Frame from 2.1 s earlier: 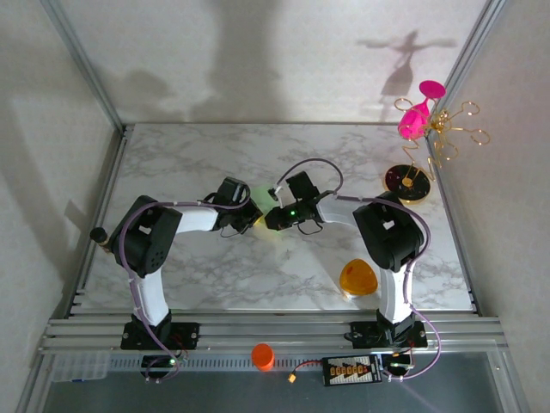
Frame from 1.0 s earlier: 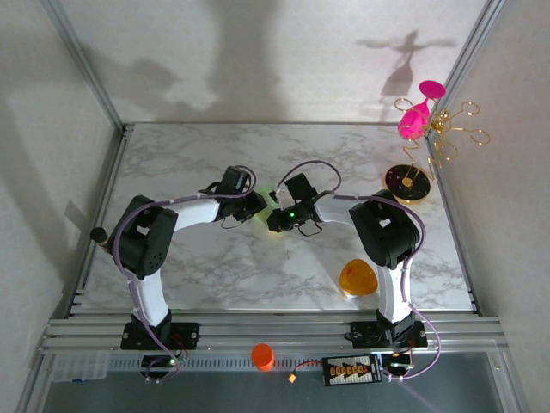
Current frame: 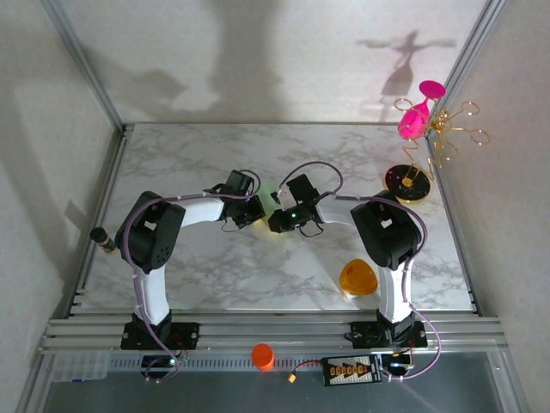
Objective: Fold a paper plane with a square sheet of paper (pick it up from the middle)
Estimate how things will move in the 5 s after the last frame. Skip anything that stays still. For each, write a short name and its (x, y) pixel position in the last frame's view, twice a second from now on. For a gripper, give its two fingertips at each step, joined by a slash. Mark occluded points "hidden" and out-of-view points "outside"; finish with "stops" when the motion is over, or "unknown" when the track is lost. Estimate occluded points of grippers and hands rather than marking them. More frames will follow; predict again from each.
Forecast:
robot's left gripper: (260, 217)/(262, 216) (261, 216)/(262, 215) (261, 215)/(262, 215) (262, 212)/(266, 211) (268, 217)/(270, 217) (263, 216)/(265, 216) (243, 202)/(245, 201) (255, 201)/(257, 199) (264, 213)/(265, 212) (251, 213)/(255, 210) (250, 214)/(254, 211)
robot's right gripper: (270, 228)/(271, 228) (279, 236)/(279, 236) (273, 226)/(274, 226) (275, 227)/(276, 227) (275, 227)/(276, 227) (276, 228)/(276, 228) (276, 228)/(276, 228) (270, 214)/(274, 214) (272, 214)/(274, 214) stops

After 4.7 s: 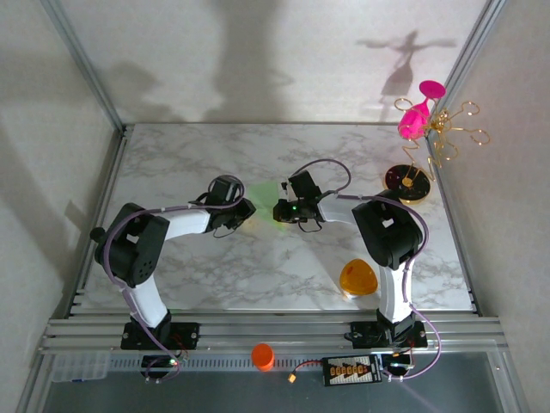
robot's left gripper: (248, 214)/(252, 210) (251, 215)/(254, 212) (255, 213)/(257, 210) (256, 210)/(258, 207) (258, 204)/(259, 204) (256, 207)/(256, 206) (254, 208)/(254, 208) (254, 210)/(254, 209) (248, 207)/(251, 203) (236, 211)/(238, 206) (253, 215)/(255, 213)
robot's right gripper: (275, 216)/(277, 217) (276, 216)/(277, 217) (276, 216)/(277, 216) (275, 216)/(277, 216) (275, 211)/(281, 211) (269, 211)/(279, 206) (267, 226)/(275, 220) (269, 223)/(273, 221) (270, 223)/(272, 222) (272, 224)/(273, 223) (275, 224)/(276, 223)

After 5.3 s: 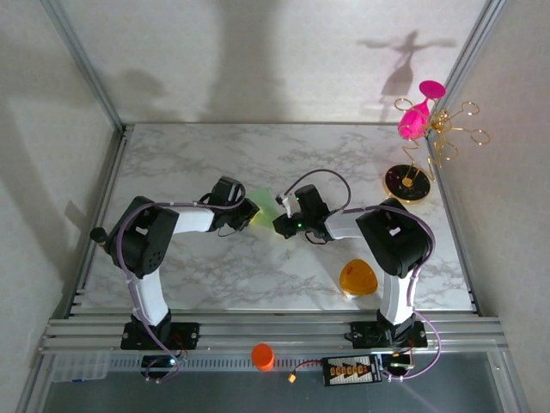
robot's left gripper: (255, 215)/(257, 212) (256, 215)/(260, 210) (256, 215)/(260, 211) (255, 216)/(259, 211) (259, 213)/(262, 209) (265, 209)/(267, 207) (267, 208)/(268, 207) (266, 209)/(267, 208) (264, 204)/(265, 202) (269, 207)/(270, 206) (269, 210)/(270, 209)

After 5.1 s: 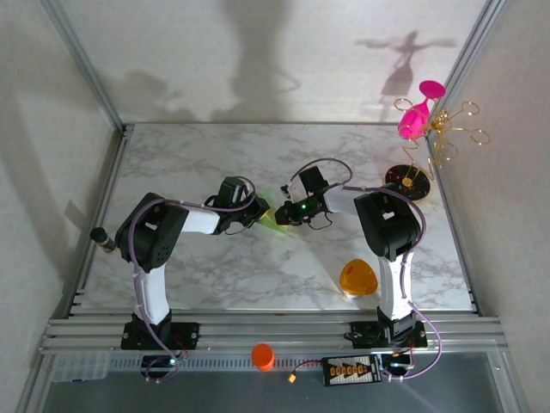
robot's left gripper: (269, 209)/(270, 208) (270, 209)/(271, 208) (260, 201)/(261, 199) (267, 209)/(269, 207) (272, 206)/(273, 205) stops

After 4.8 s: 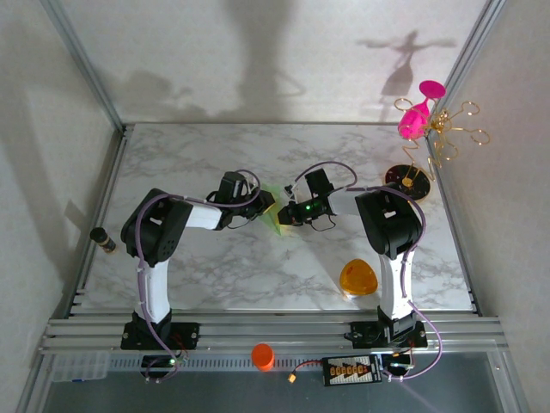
robot's right gripper: (277, 224)/(277, 224) (277, 224)/(277, 224) (277, 224)/(277, 224) (276, 224)/(278, 224) (275, 223)/(277, 223) (277, 223)/(279, 224) (278, 224)/(280, 225) (280, 214)/(283, 214) (274, 223)/(275, 223) stops

